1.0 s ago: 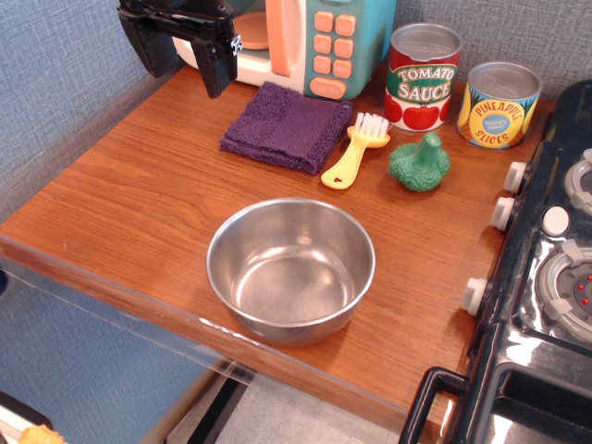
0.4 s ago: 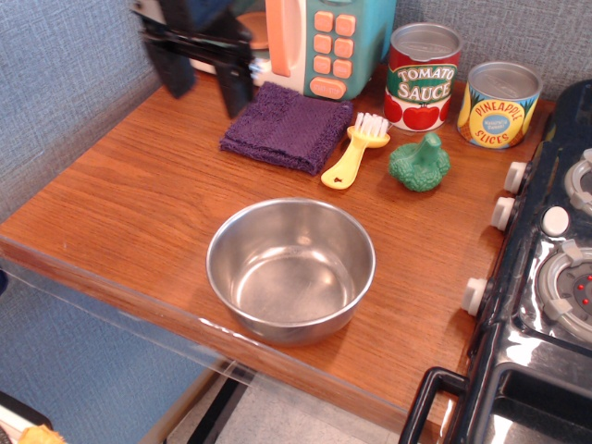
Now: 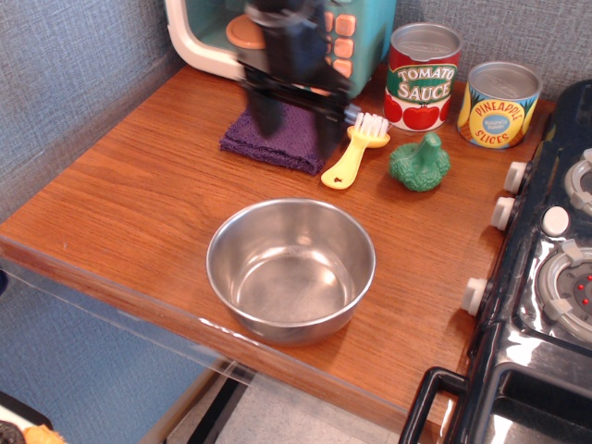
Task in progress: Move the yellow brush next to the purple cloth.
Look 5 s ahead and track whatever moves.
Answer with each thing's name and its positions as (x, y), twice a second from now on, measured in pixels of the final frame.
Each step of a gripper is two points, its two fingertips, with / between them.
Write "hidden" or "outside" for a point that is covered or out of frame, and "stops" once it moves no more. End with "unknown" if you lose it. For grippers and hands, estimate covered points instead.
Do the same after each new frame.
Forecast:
yellow brush: (357, 150) (357, 150) (357, 149) (358, 149) (362, 151) (364, 146) (391, 120) (273, 88) (155, 55) (141, 101) (132, 132)
green toy broccoli: (419, 164) (424, 166) (430, 168) stops
black robot gripper: (268, 134)/(327, 155) (293, 134)/(350, 153) (318, 134)/(374, 151) (337, 138)/(392, 154) (331, 160)/(385, 178) (346, 156)/(374, 166) (374, 129)/(402, 138) (256, 98)/(284, 107) (139, 67)/(166, 77) (121, 111)/(146, 120) (106, 123)/(136, 133)

